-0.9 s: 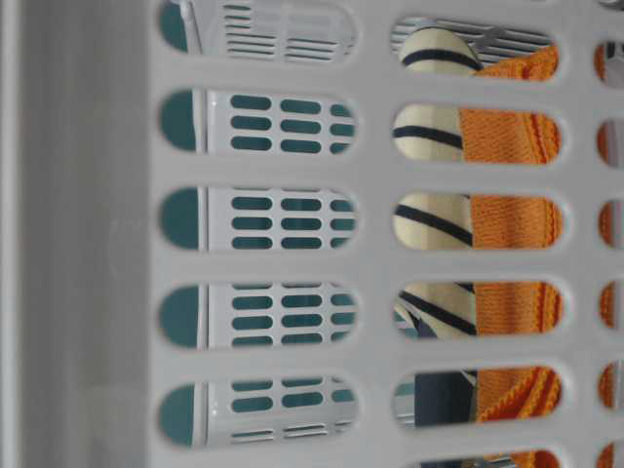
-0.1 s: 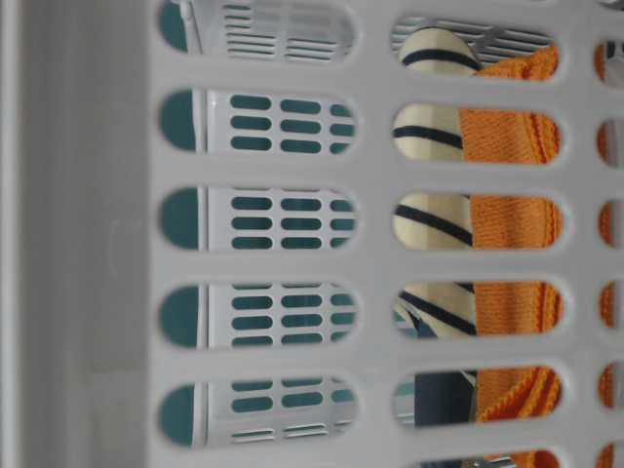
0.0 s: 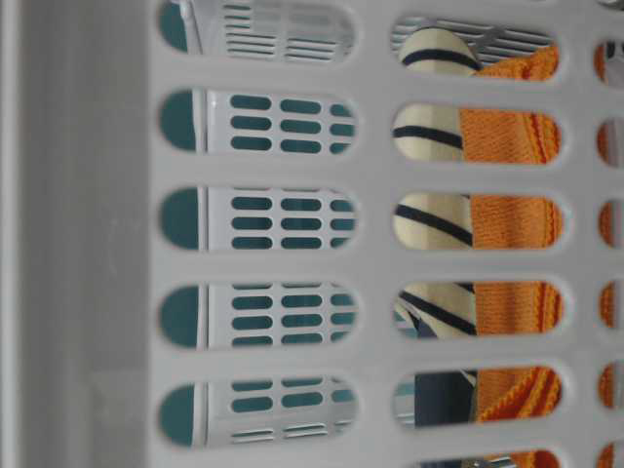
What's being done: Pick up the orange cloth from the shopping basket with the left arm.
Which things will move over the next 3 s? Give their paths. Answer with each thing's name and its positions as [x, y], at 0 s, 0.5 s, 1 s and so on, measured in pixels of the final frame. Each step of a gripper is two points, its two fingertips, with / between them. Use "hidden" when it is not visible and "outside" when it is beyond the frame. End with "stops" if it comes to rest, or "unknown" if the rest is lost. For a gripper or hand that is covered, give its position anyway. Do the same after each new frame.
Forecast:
orange knitted cloth: [538, 255] [538, 255] [538, 255] [546, 260] [541, 260] [501, 258] [320, 252]
black robot gripper: outside [274, 314]/[267, 294] [407, 263]/[387, 263] [558, 256]/[522, 260] [580, 255]/[552, 257] [536, 251]/[519, 252] [330, 250]/[318, 246]

